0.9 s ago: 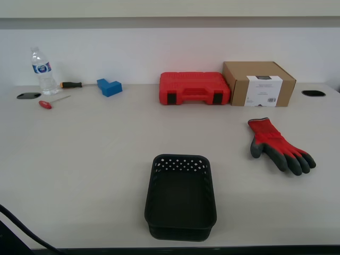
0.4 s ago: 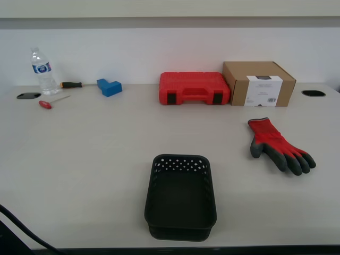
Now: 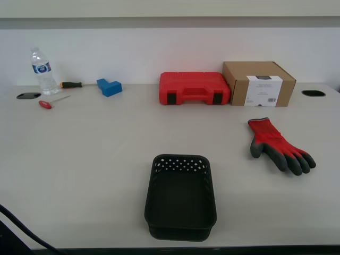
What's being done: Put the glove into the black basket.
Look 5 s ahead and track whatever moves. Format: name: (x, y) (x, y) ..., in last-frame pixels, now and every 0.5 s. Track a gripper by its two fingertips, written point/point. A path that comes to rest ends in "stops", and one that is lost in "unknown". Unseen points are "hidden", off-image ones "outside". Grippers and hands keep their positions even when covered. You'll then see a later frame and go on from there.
red and black work glove: (280, 148) (280, 148) (280, 148) (280, 148) (280, 148) (280, 148) (280, 147) (281, 148) (281, 141) (279, 120) (235, 98)
robot's right gripper: outside outside outside (293, 58)/(293, 58) (287, 114)/(287, 114) (289, 138)/(289, 138) (272, 148)/(272, 148) (274, 151)/(288, 149) (283, 151)/(283, 151) (279, 121)/(279, 121) (237, 72)/(237, 72)

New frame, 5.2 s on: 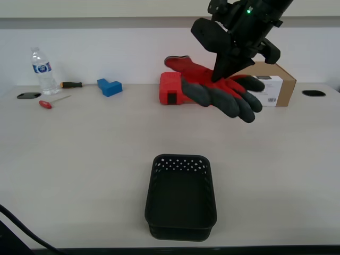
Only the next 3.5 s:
red and black work glove: (217, 89) (194, 127) (184, 166) (181, 184) stops
robot's right gripper: (209, 79)/(209, 79) (190, 150)/(190, 150) (180, 151)/(180, 151) (175, 154)/(185, 154) (180, 94)/(189, 95) (199, 74)/(208, 75) stops

